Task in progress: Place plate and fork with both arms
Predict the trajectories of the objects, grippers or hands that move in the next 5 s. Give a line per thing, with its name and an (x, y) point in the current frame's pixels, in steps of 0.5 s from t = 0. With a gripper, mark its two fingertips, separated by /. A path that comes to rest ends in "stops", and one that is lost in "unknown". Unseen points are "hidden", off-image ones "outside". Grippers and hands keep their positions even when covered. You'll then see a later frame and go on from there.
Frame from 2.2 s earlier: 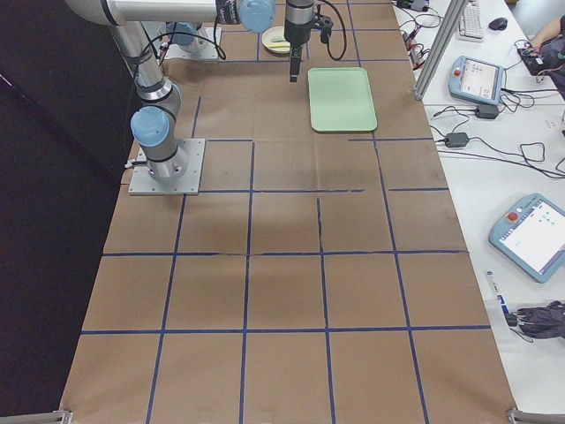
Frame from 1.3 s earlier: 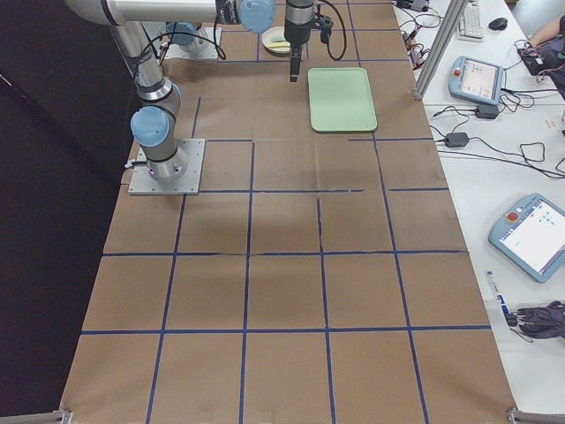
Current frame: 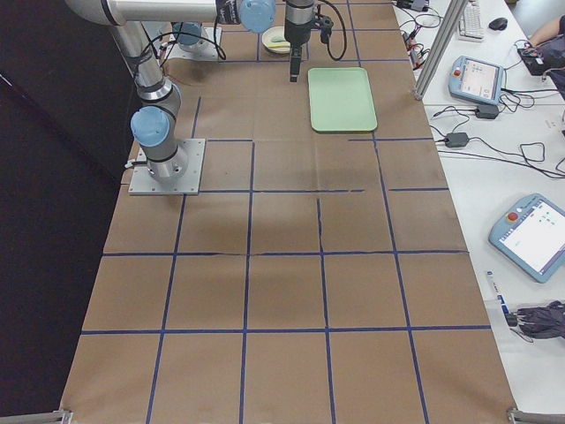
white round plate: (283, 40) (283, 40) (283, 40) (283, 40) (283, 40) (284, 40) (284, 41) (285, 41) (289, 42) (295, 42) (311, 53)
yellow plastic fork: (283, 44) (283, 44) (283, 44) (283, 44) (283, 44) (284, 44) (285, 45) (287, 46) (291, 46) (297, 47) (312, 59)
pale green spoon: (286, 39) (286, 39) (286, 39) (286, 39) (286, 39) (286, 39) (287, 39) (288, 40) (292, 40) (298, 40) (314, 51)
robot's left gripper: outside/(286, 2) outside/(286, 8) (285, 8)/(285, 16) (286, 17)/(286, 24) (285, 22)/(286, 27) (285, 26)/(285, 30) (284, 28)/(285, 31) (285, 30)/(285, 30) (287, 28)/(287, 28) (295, 29)/(295, 29) (311, 36)/(311, 36)

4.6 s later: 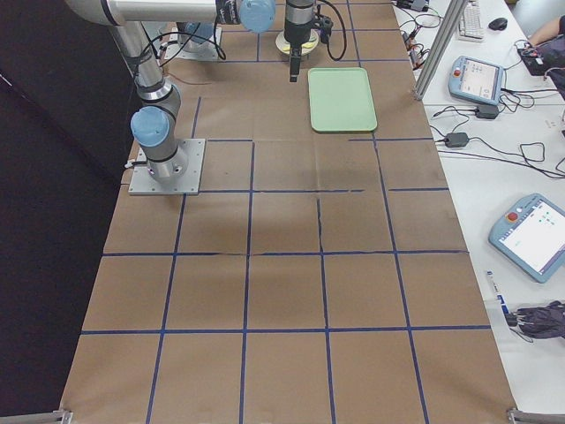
white round plate: (297, 42) (316, 57) (331, 72) (341, 86) (343, 92) stops
yellow plastic fork: (298, 47) (317, 63) (332, 79) (342, 93) (344, 99) (342, 99) stops
pale green spoon: (299, 40) (319, 55) (335, 70) (344, 84) (346, 90) stops
robot's left gripper: (299, 29)/(299, 29) (317, 40)/(317, 40) (336, 62)/(336, 62) (343, 76)/(343, 76) (342, 78)/(342, 78) (342, 78)/(342, 78) (342, 78)/(341, 78) (342, 76)/(342, 77) (344, 64)/(342, 68) (326, 20)/(323, 28) outside

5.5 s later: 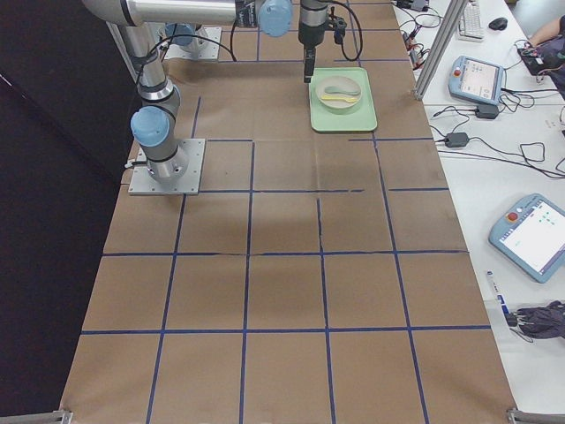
robot's right gripper: (307, 64)/(306, 82) (332, 61)/(333, 77) (346, 58)/(347, 73) (345, 64)/(345, 78) (342, 77)/(342, 90) (337, 87)/(337, 96) (337, 92)/(336, 99) (337, 94)/(337, 102) stops

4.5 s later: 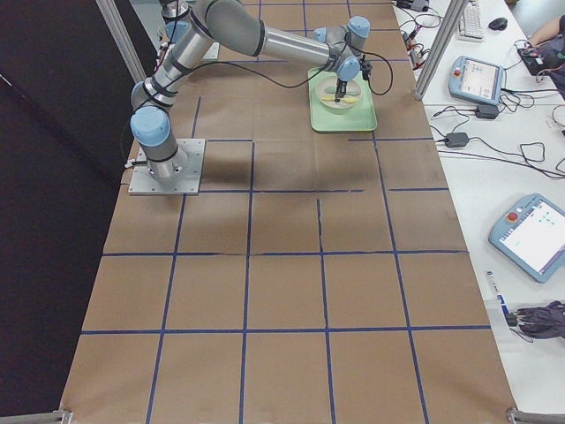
yellow plastic fork: (339, 98) (339, 98) (339, 98) (340, 97) (340, 97) (341, 103) (341, 116) stops
robot's right gripper: (337, 97)/(337, 101) (337, 98)/(337, 101) (338, 97)/(338, 99) (340, 94)/(340, 96) (340, 89)/(340, 92) (338, 102)/(338, 105) (339, 115)/(339, 118) (339, 119)/(339, 121) (341, 114)/(341, 121) (341, 94)/(342, 110) (326, 83)/(328, 100)

